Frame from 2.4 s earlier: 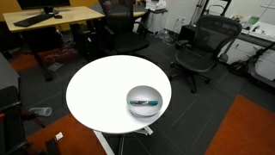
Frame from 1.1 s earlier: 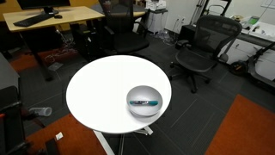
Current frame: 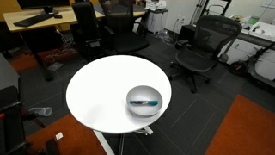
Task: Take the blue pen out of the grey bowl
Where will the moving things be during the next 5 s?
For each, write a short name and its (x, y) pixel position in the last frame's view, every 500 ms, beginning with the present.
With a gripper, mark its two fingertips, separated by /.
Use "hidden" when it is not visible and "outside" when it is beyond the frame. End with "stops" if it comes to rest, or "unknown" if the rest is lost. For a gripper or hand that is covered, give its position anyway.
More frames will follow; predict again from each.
blue pen: (144, 103) (144, 103) (144, 103) (144, 103) (144, 103) (144, 103) (144, 103) (144, 103) (144, 103) (146, 102) (148, 91)
gripper: (101, 54)/(97, 40) (123, 67)/(118, 51) (132, 79)/(127, 64) (141, 89)/(136, 74) (143, 99)/(139, 84) (146, 107)/(142, 92) (148, 110)/(145, 94) (149, 111)/(146, 98) (149, 108)/(148, 103) (150, 106)/(149, 103) (155, 95)/(155, 92)

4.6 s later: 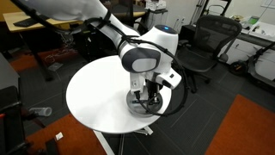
blue pen: (146, 101) (148, 89) (142, 74) (129, 60) (113, 48) (102, 51) (101, 63) (108, 74) (109, 80) (111, 85) (113, 89)
gripper: (151, 105)/(150, 102) (155, 92)/(155, 89) (149, 79)/(148, 76) (138, 61)/(137, 58) (121, 50)/(119, 48) (109, 51)/(107, 50) (107, 64)/(106, 62) (114, 74)/(112, 72) (115, 81)/(113, 79) (115, 82)/(113, 80) (121, 81)/(114, 74)

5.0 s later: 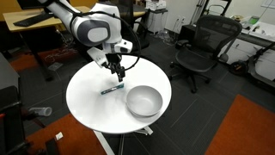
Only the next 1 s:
gripper: (121, 81)/(114, 74) (120, 70)/(111, 62) (113, 57)/(103, 49)

